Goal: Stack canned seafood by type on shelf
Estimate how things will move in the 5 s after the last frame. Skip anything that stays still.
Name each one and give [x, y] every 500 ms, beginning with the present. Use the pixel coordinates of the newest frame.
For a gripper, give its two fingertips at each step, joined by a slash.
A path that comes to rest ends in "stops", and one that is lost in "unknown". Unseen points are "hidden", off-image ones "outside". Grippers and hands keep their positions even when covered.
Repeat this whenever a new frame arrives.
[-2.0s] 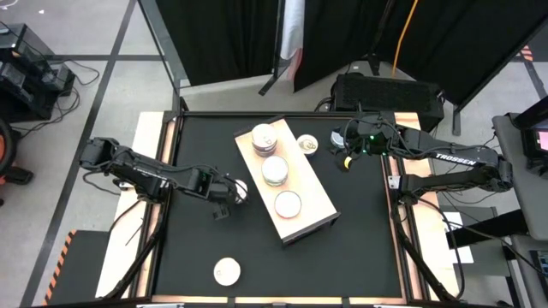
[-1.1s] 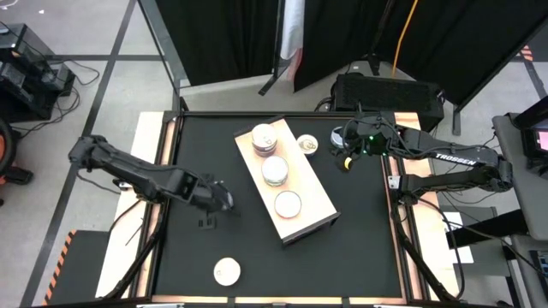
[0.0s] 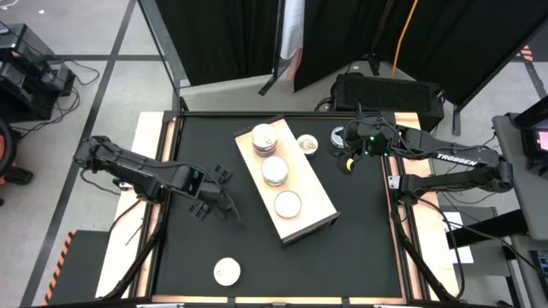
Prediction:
pink and blue labeled can: hidden hidden hidden hidden hidden [236, 194] [247, 146] [258, 114] [264, 123] [267, 129] [267, 131]
left gripper: [237, 196]/[222, 216] [241, 198]/[228, 217] [244, 201]/[233, 219] [245, 202]/[235, 220] [245, 200]/[235, 216] [246, 189]/[236, 206] [248, 139]/[245, 155] [252, 106]/[254, 121] [259, 115]/[260, 127] [263, 121]/[263, 131] [263, 122]/[263, 132]

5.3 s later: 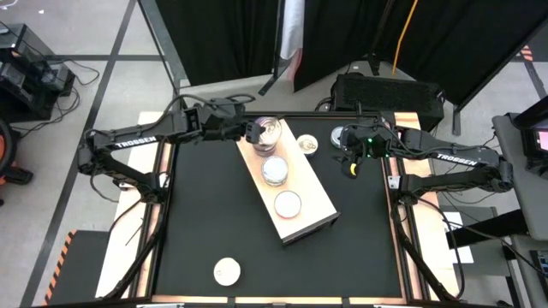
left gripper: [263, 123]/[264, 133] [265, 125]/[266, 134] [263, 124]/[265, 133] [260, 121]/[262, 133] [247, 125]/[249, 139] [239, 144]/[239, 161] [235, 181]/[236, 199] [232, 197]/[237, 215] [234, 194]/[238, 211] [232, 191]/[237, 207] [231, 189]/[237, 206]
right gripper: [339, 139]/[334, 158] [339, 139]/[334, 158] [339, 139]/[334, 158] [339, 139]/[334, 158] [336, 135]/[331, 153] [335, 132]/[330, 149] stops

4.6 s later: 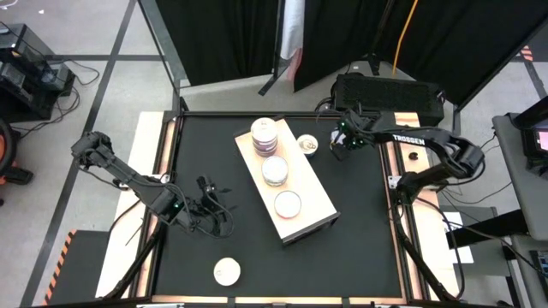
silver can with green label: [341, 138] [341, 138] [344, 142] hidden hidden hidden hidden hidden hidden hidden [333, 151]
right gripper: [337, 129]/[330, 148] [338, 129]/[330, 148] [340, 133]/[332, 152] [340, 141]/[334, 159] [340, 140]/[338, 157] [340, 140]/[338, 155] [338, 138]/[337, 153] [337, 139]/[336, 154] [335, 140]/[334, 156] [337, 143]/[336, 158] [338, 144]/[336, 156]

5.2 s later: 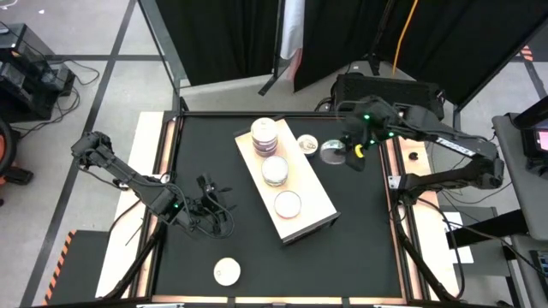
silver can with green label: [333, 151] [304, 156] [276, 169] [270, 165] [271, 165] stops
left gripper: [232, 188]/[237, 205] [234, 183]/[240, 200] [233, 172]/[241, 188] [231, 175]/[240, 189] [231, 176]/[239, 191] [231, 177]/[238, 192] [231, 177]/[238, 192] [231, 177]/[238, 192] [231, 177]/[238, 192] [231, 177]/[238, 192] [230, 196]/[234, 214]
right gripper: [337, 145]/[335, 154] [311, 146]/[307, 156] [283, 157]/[278, 167] [277, 155]/[271, 163] [278, 154]/[272, 162] [279, 154]/[273, 162] [280, 155]/[274, 163] [282, 155]/[275, 165] [286, 154]/[279, 166] [290, 153]/[283, 166] [317, 154]/[308, 171]

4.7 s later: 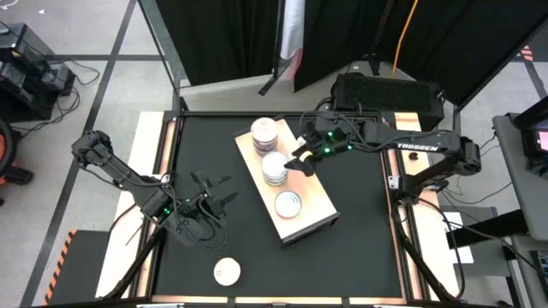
left gripper: [231, 177]/[238, 192] [230, 209]/[232, 228] [221, 236]/[221, 256] [212, 262]/[210, 285] [215, 269]/[211, 290] [221, 268]/[216, 288] [224, 268]/[218, 288] [222, 266]/[216, 288] [216, 266]/[212, 287] [204, 265]/[200, 287] [205, 264]/[199, 288]
right gripper: [292, 153]/[284, 166] [333, 154]/[324, 175] [333, 165]/[324, 186] [333, 176]/[324, 198] [333, 179]/[325, 202] [333, 181]/[325, 204] [333, 181]/[325, 204] [333, 181]/[325, 204] [323, 194]/[321, 221] [321, 198]/[320, 225] [322, 197]/[320, 225]

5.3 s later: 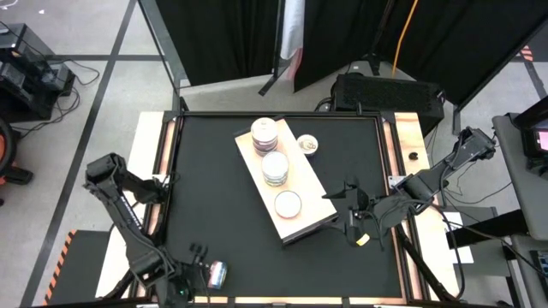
pink and blue labeled can: [217, 275] [217, 275] [217, 275] [218, 275] [218, 275] [218, 275] [218, 273] [218, 271] [229, 246] [225, 185] [209, 125]
left gripper: [208, 264]/[200, 288] [213, 263]/[196, 286] [216, 267]/[208, 284] [221, 269]/[214, 285] [226, 273]/[213, 280] [230, 278]/[211, 274] [230, 276]/[211, 272] [228, 275]/[209, 270] [235, 243]/[220, 248] [222, 177]/[221, 194] [203, 121]/[212, 135]
right gripper: [322, 197]/[320, 225] [322, 196]/[320, 225] [316, 201]/[314, 228] [312, 203]/[310, 229] [311, 203]/[310, 230] [311, 204]/[310, 230] [312, 205]/[310, 231] [312, 206]/[311, 233] [308, 211]/[309, 239] [301, 211]/[304, 241] [300, 204]/[301, 234]

